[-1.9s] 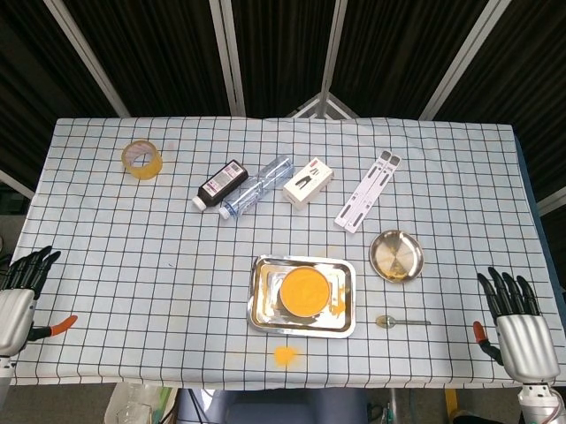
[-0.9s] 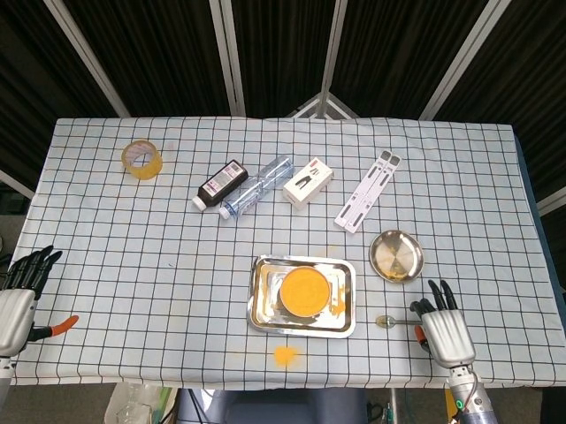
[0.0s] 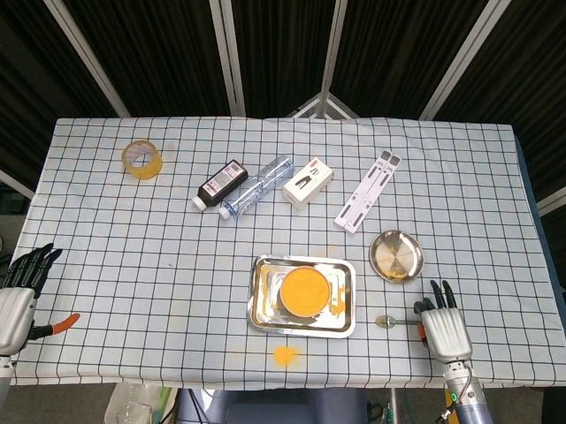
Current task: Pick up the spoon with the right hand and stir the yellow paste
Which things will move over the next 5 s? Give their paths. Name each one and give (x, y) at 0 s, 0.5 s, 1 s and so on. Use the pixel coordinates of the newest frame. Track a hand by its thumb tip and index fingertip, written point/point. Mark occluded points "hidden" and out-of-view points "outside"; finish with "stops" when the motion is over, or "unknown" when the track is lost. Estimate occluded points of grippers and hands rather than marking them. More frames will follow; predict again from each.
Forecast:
metal spoon: (401, 322) (401, 322) (401, 322) (401, 322) (401, 323) (401, 323) (389, 311) (353, 295) (326, 290) (320, 289) (319, 288)
right robot hand: (420, 325)/(417, 312) (423, 325)/(419, 314) (424, 326)/(420, 316) (425, 326)/(422, 318) (425, 327)/(423, 319) (425, 324)/(422, 316) (413, 310)/(411, 302) (377, 292)/(375, 282) (348, 286)/(347, 276) (340, 284)/(339, 272) (341, 285)/(338, 274)

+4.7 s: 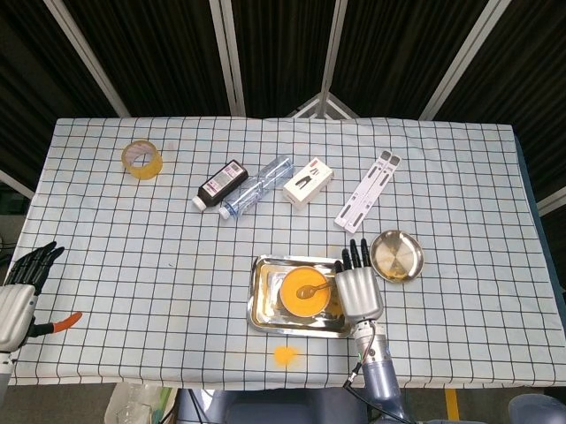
right robot hand: (340, 284)/(338, 270) (342, 287)/(339, 277) (343, 294)/(341, 285) (345, 297)/(343, 287) (341, 296)/(339, 284) (336, 294)/(333, 281) (334, 295)/(329, 284) stops

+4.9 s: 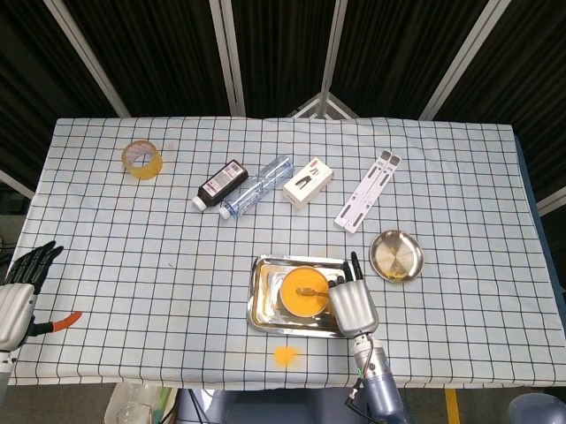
right robot hand: (336, 296)/(331, 285) (335, 296)/(330, 287) (336, 295)/(331, 287) (336, 294)/(332, 286) (335, 290)/(329, 284) (334, 286)/(328, 279) (350, 284)/(353, 280) (349, 286)/(354, 284) (342, 283)/(346, 281) stops

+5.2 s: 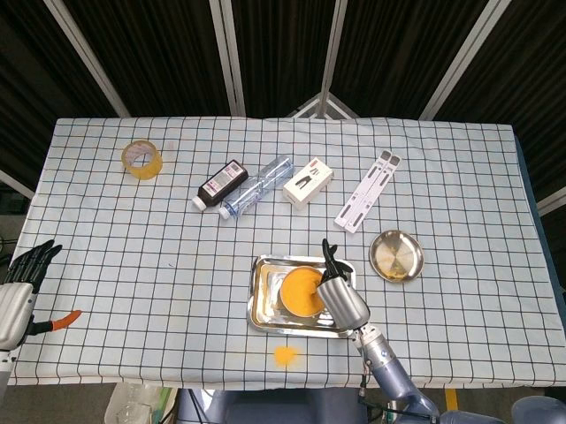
metal spoon: (322, 284) (318, 283) (316, 286) (322, 286) (320, 286) (323, 289) (330, 287) stops
right robot hand: (341, 280)/(346, 278) (337, 280)/(341, 277) (334, 284)/(339, 281) (342, 284)/(346, 281) (340, 284)/(344, 282) (344, 287)/(348, 284) (349, 285)/(354, 283) (356, 284)/(360, 282) (348, 285)/(353, 283) (348, 282)/(353, 280) (353, 283)/(357, 280)

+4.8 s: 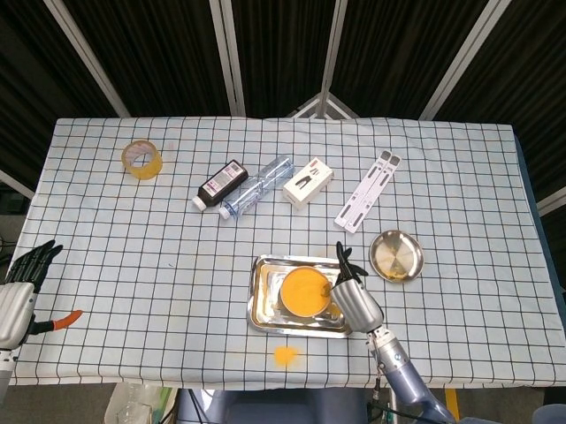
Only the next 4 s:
metal spoon: (333, 286) (326, 288) (328, 289) (328, 283) (370, 273) (413, 264) stops
right robot hand: (356, 283)/(361, 281) (348, 283)/(352, 279) (348, 286)/(350, 283) (348, 280)/(350, 276) (388, 271)/(388, 265) (429, 264)/(428, 257) (433, 263)/(431, 254) (424, 260)/(423, 239) (424, 256)/(423, 224)

